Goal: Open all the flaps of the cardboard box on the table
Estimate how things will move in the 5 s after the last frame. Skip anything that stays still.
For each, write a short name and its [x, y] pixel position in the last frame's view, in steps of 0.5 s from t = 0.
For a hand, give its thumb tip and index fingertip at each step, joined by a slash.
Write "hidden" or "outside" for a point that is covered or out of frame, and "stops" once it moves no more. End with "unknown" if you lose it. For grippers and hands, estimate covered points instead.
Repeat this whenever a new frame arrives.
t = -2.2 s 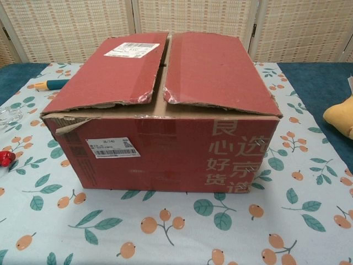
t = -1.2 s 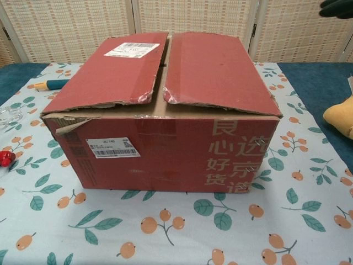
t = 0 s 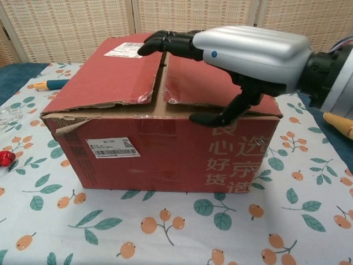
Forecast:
left robot hand: outside outside outside outside outside [0, 130]/[12, 70] [23, 131]/[50, 72] [83, 117]/[113, 60] [116, 107]/[139, 52] [125, 96]/[144, 40] [122, 68]/[138, 14]
right robot hand: [191, 118]/[140, 52] [176, 109]/[127, 46] [192, 74]/[148, 19] [221, 40]/[185, 0] outside outside outside outside outside outside outside

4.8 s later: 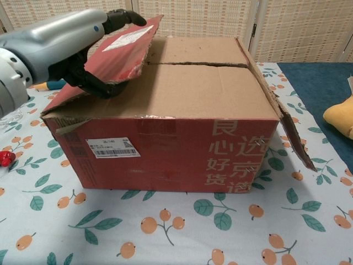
left robot hand: [126, 82]/[145, 23] [116, 47]/[128, 0] [60, 9]/[76, 0] [8, 1]/[22, 0] outside outside outside outside outside outside outside
right robot hand: outside outside outside outside outside [299, 57]/[266, 2] [243, 60]/[205, 12] [214, 70]/[181, 28] [205, 65]/[177, 38] [208, 61]/[179, 23] [205, 35]/[181, 0]

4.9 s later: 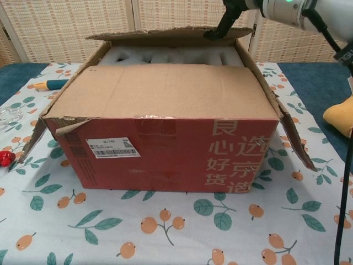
right robot hand: [205, 35]/[181, 0] outside outside outside [217, 1]/[193, 0] [227, 19]/[201, 0] [228, 24]/[209, 5] [219, 47]/[192, 21] [220, 46]/[196, 21] [222, 52]/[195, 28] [235, 19]/[204, 6]

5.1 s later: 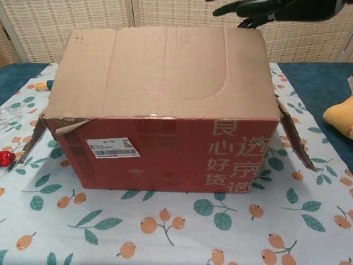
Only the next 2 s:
right robot hand: [238, 10]/[207, 0] outside [349, 44]/[352, 6] outside outside

